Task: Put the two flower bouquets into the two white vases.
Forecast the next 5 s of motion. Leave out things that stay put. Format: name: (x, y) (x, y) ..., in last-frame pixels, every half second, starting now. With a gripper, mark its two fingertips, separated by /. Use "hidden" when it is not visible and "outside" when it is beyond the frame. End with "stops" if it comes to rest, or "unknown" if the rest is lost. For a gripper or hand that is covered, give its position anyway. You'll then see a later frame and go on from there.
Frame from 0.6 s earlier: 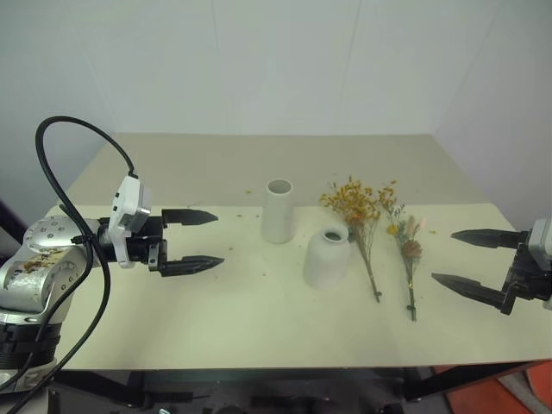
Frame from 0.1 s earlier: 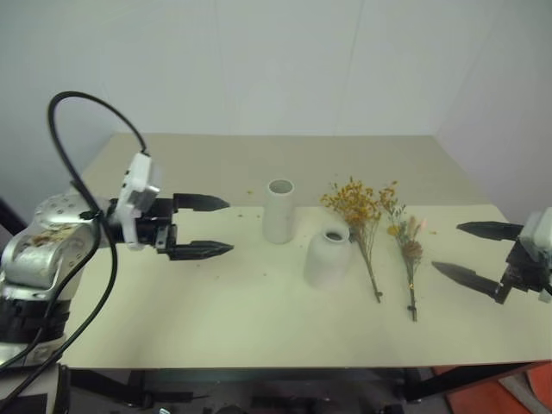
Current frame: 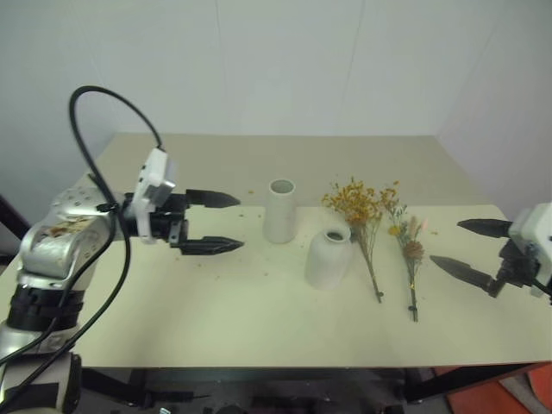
mixed bouquet with pine cone: (406, 245) (406, 244) (405, 242) (403, 240) (405, 216) (420, 129) (343, 66) (291, 64) (274, 91) (264, 118) (260, 157)
left gripper: (241, 203)/(244, 244) (281, 199)/(283, 238) (321, 196)/(321, 232) (348, 191)/(348, 224) (319, 177)/(324, 209) (271, 162)/(283, 192) (242, 161)/(263, 186) (234, 163)/(257, 188) (236, 170)/(257, 194) (238, 171)/(259, 195) (244, 168)/(264, 193)
right gripper: (457, 223)/(430, 257) (440, 237)/(420, 262) (423, 250)/(410, 267) (408, 259)/(402, 269) (408, 236)/(406, 242) (408, 166)/(407, 173) (331, 118)/(329, 122) (284, 114)/(280, 117) (272, 136)/(264, 140) (284, 141)/(258, 148) (300, 148)/(272, 163)

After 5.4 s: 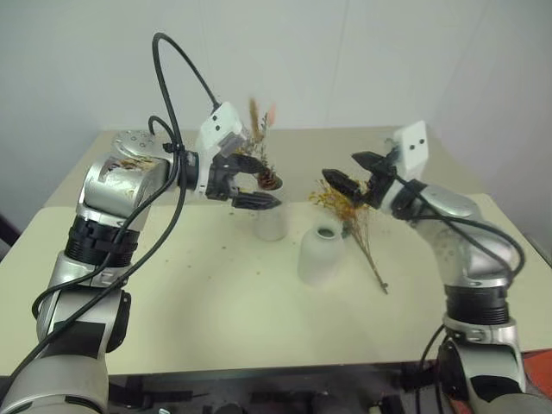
yellow flower bouquet: (352, 212) (353, 212) (353, 212) (353, 212) (353, 212) (405, 166) (430, 67) (388, 80) (353, 124) (348, 183) (351, 186)
left gripper: (267, 168)/(281, 203) (295, 185)/(300, 222) (322, 201)/(322, 238) (326, 203)/(328, 241) (327, 205)/(329, 242) (323, 204)/(325, 241) (311, 211)/(316, 244) (303, 217)/(309, 248) (301, 216)/(308, 248) (297, 218)/(303, 250) (279, 227)/(283, 262)
right gripper: (351, 155)/(322, 171) (377, 202)/(349, 211) (374, 241)/(354, 248) (368, 242)/(349, 256) (365, 251)/(361, 257) (398, 211)/(395, 217) (380, 143)/(377, 147) (341, 164)/(337, 168) (325, 193)/(316, 198) (345, 207)/(319, 226) (383, 223)/(359, 249)

